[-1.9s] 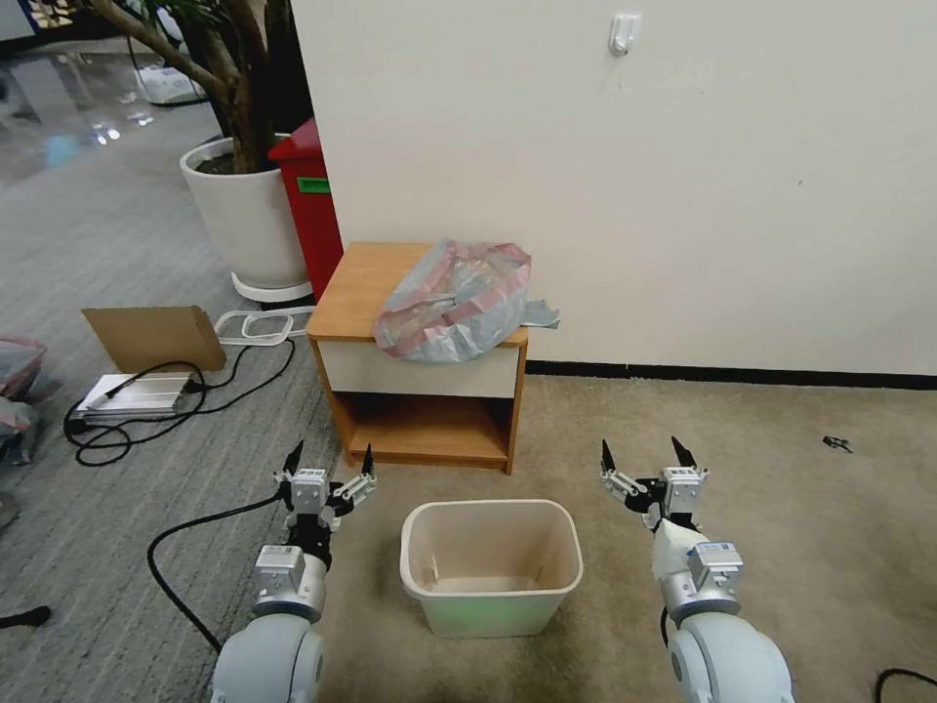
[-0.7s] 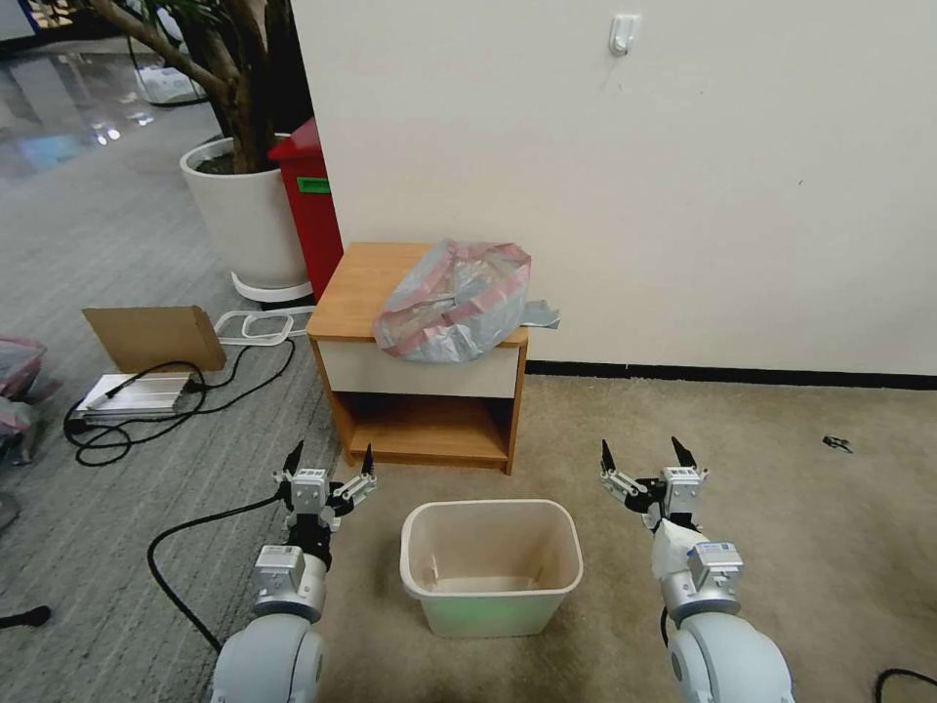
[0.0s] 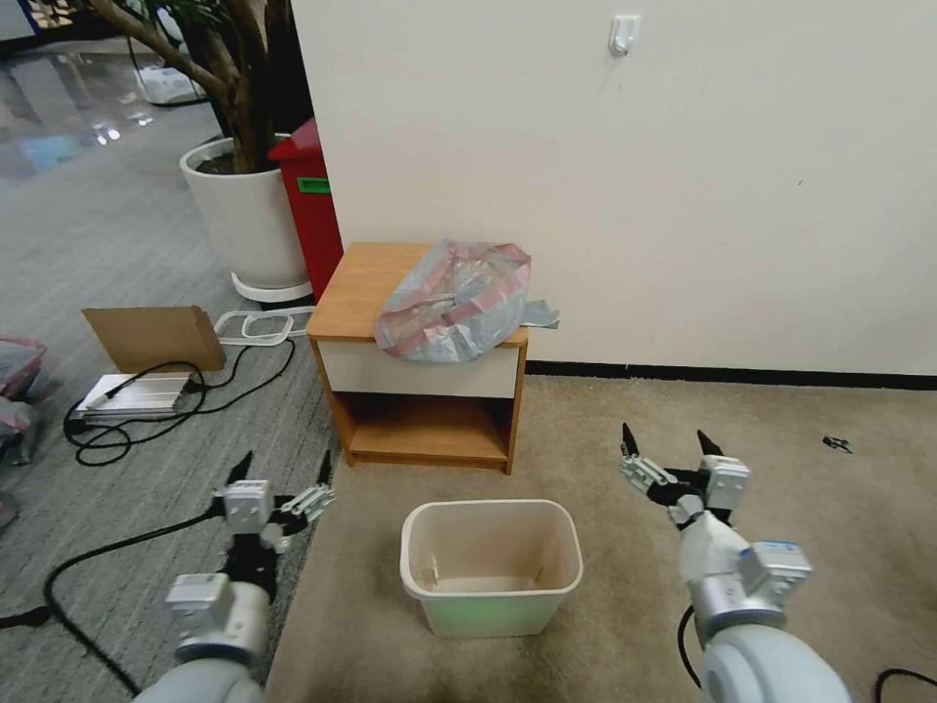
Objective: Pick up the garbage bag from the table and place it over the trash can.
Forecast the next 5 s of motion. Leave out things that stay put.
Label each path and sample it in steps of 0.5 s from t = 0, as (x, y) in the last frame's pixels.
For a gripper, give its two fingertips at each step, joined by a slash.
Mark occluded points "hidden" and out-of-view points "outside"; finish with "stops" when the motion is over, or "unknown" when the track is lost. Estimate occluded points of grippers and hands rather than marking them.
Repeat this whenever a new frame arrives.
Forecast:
gray garbage bag with pink drawstring: (455, 302) (455, 302) (455, 302) (455, 302) (455, 302) (455, 302) (451, 308) (433, 379) (416, 506) (423, 541) (434, 549)
robot's left gripper: (252, 453)/(329, 451) (213, 474)/(299, 472) (202, 479)/(288, 474) (192, 482)/(280, 477) (190, 482)/(278, 477) (189, 484)/(277, 479) (189, 487)/(278, 481) (192, 488)/(280, 482) (191, 486)/(280, 479) (194, 478)/(282, 472) (201, 478)/(288, 473)
robot's right gripper: (699, 434)/(627, 426) (698, 432)/(630, 417) (635, 399)/(596, 370) (575, 364)/(570, 317) (557, 349)/(553, 304) (545, 334)/(542, 312) (539, 320)/(539, 320) (539, 355)/(539, 355) (508, 481)/(507, 481) (534, 528)/(532, 527) (569, 530)/(546, 508)

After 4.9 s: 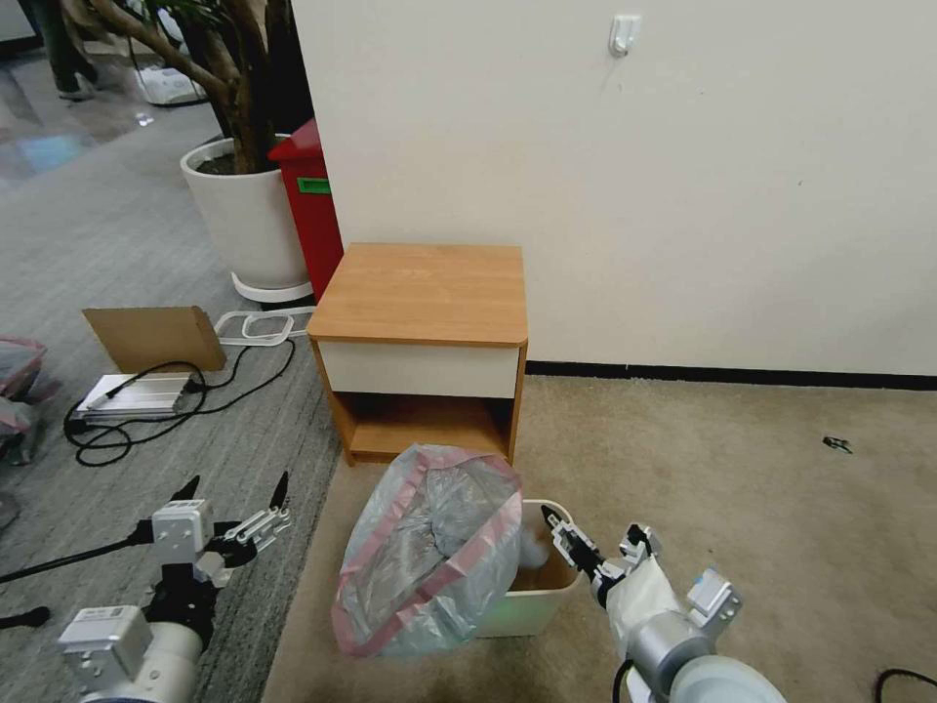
gray garbage bag with pink drawstring: (433, 549) (436, 549) (439, 549) (441, 553) (442, 554) (444, 555) (444, 554) (445, 550) (447, 547) (454, 542) (464, 538)
robot's left gripper: (200, 478)/(287, 472) (280, 482)/(358, 493) (348, 527)/(419, 538) (367, 557)/(431, 562) (371, 562)/(432, 565) (380, 564)/(439, 566) (390, 562)/(439, 563) (381, 550)/(429, 551) (392, 543)/(427, 543) (398, 539)/(432, 540) (408, 543)/(435, 544)
robot's right gripper: (563, 530)/(544, 512) (585, 528)/(546, 491) (601, 527)/(563, 487) (602, 529)/(565, 488) (600, 532)/(564, 490) (600, 530)/(563, 489) (602, 537)/(565, 496) stops

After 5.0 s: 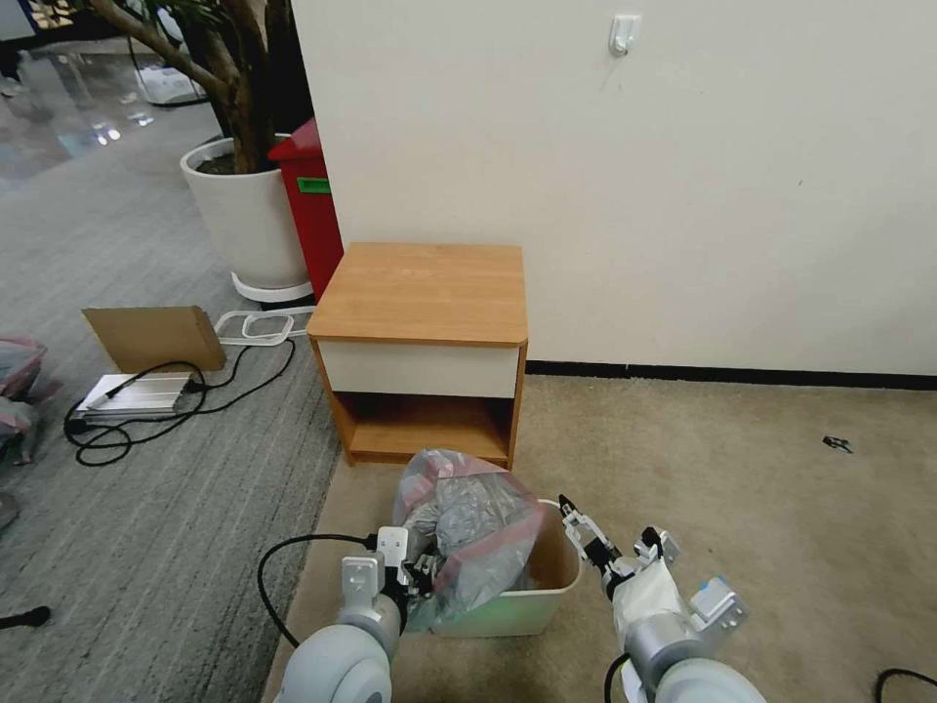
gray garbage bag with pink drawstring: (464, 538) (460, 530) (445, 509) (437, 497) (442, 499) (450, 501) (452, 497) (454, 494) (446, 481) stops
cream plastic trash can: (490, 567) (489, 557) (482, 534) (477, 519) (480, 523) (481, 524) (474, 507) (466, 491) (453, 476) (444, 466) (444, 473)
robot's left gripper: (408, 543)/(435, 544) (411, 526)/(414, 526) (395, 489)/(398, 489) (397, 485)/(400, 486) (400, 487)/(404, 487) (405, 498)/(408, 498) (400, 484)/(404, 484) (381, 467)/(384, 466) (373, 463)/(376, 462) (366, 459)/(369, 458) (368, 431)/(371, 432)
robot's right gripper: (601, 540)/(562, 500) (594, 509)/(552, 479) (552, 451)/(497, 471) (516, 450)/(476, 470) (503, 444)/(492, 448) (513, 408)/(513, 408) (570, 421)/(570, 421) (580, 442)/(580, 442) (581, 454)/(581, 454) (603, 424)/(588, 423) (507, 444)/(469, 490)

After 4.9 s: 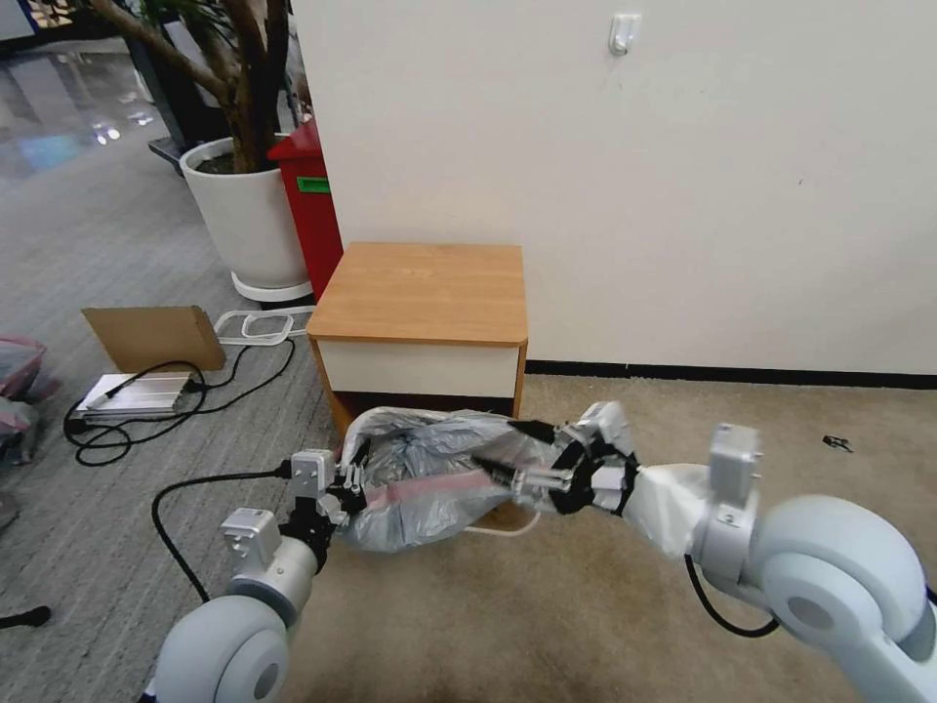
gray garbage bag with pink drawstring: (441, 477) (444, 479) (447, 479) (451, 481) (454, 483) (454, 475) (454, 466) (451, 461) (440, 468) (448, 469) (460, 469)
robot's left gripper: (366, 439)/(369, 439) (376, 420)/(379, 421) (380, 416)/(384, 417) (379, 421)/(383, 422) (381, 430)/(384, 431) (374, 435)/(377, 435) (373, 433)/(376, 433) (367, 435)/(370, 434) (358, 447)/(361, 447) (370, 455)/(373, 455) (378, 447)/(380, 447)
robot's right gripper: (514, 425)/(478, 459) (514, 473)/(476, 539) (496, 509)/(477, 547) (479, 533)/(479, 534) (472, 585)/(471, 585) (502, 549)/(502, 550) (526, 531)/(526, 532) (532, 527)/(531, 530) (529, 492)/(499, 532) (589, 412)/(539, 388) (574, 437)/(543, 406)

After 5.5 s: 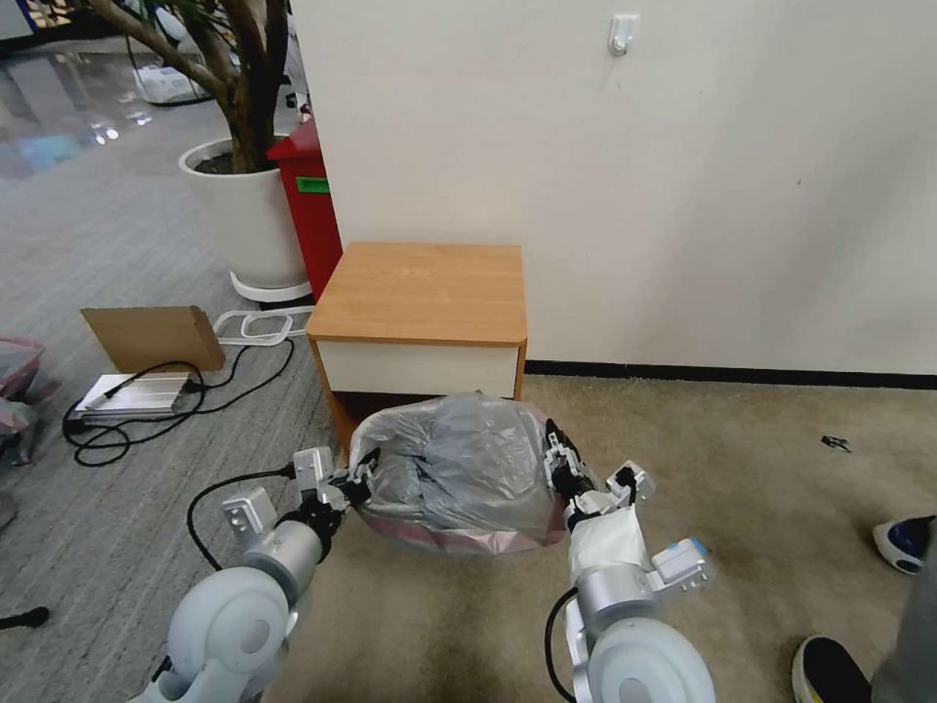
gray garbage bag with pink drawstring: (458, 473) (463, 472) (464, 471) (451, 472) (437, 477) (452, 477) (465, 480) (476, 481) (490, 479) (498, 476) (502, 478)
cream plastic trash can: (455, 470) (459, 467) (460, 465) (449, 468) (437, 477) (453, 479) (467, 481) (478, 482) (490, 480) (498, 477) (502, 479)
robot's left gripper: (376, 448)/(379, 447) (381, 448)/(383, 448) (386, 444)/(388, 443) (382, 449)/(385, 448) (365, 440)/(367, 439) (384, 425)/(387, 426) (395, 420)/(399, 421) (402, 421)/(405, 422) (417, 414)/(420, 415) (427, 410)/(430, 411) (428, 416)/(431, 417)
robot's right gripper: (560, 435)/(551, 425) (564, 423)/(564, 423) (571, 442)/(570, 442) (578, 445)/(576, 443) (555, 387)/(516, 388) (434, 449)/(420, 465) (431, 453)/(431, 453) (450, 451)/(450, 451) (459, 441)/(458, 441) (465, 437)/(465, 437) (467, 437)/(467, 437)

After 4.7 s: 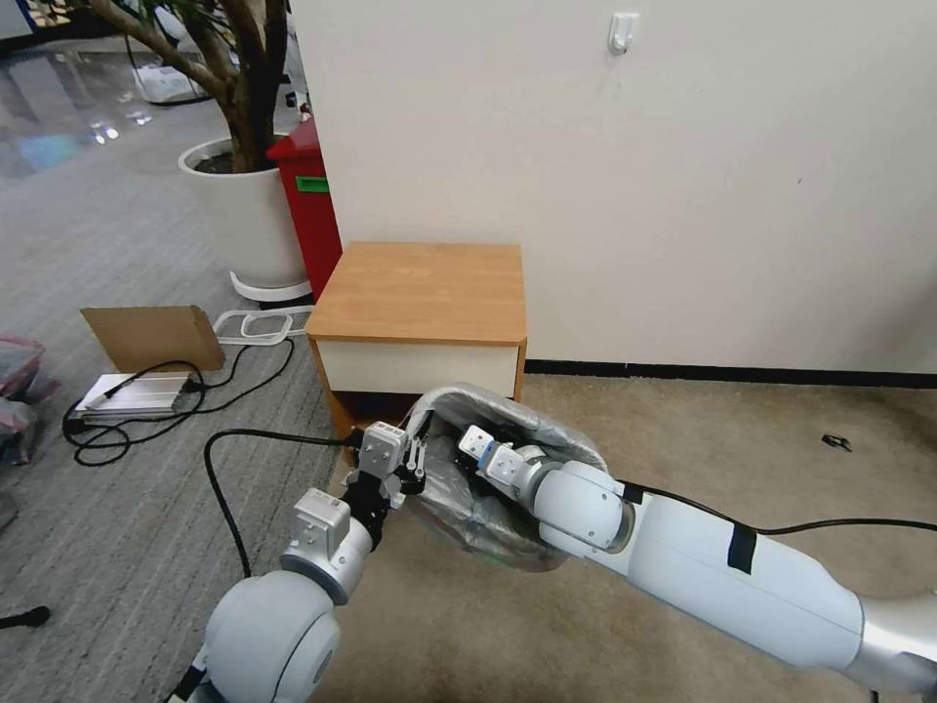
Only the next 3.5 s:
gray garbage bag with pink drawstring: (501, 475) (503, 480) (502, 484) (503, 508) (510, 546) (519, 568) (522, 562) (519, 555)
cream plastic trash can: (501, 476) (503, 481) (502, 484) (501, 508) (507, 548) (516, 571) (519, 565) (518, 558)
robot's left gripper: (429, 408)/(433, 409) (425, 418)/(428, 419) (424, 433)/(428, 433) (418, 472)/(420, 471) (429, 536)/(432, 535) (429, 544)/(446, 543) (416, 543)/(463, 539) (350, 472)/(416, 474)
robot's right gripper: (468, 437)/(468, 438) (466, 439)/(466, 439) (471, 457)/(471, 457) (490, 429)/(490, 429) (627, 412)/(593, 416) (689, 442)/(617, 443) (693, 453)/(620, 453) (706, 466)/(635, 457)

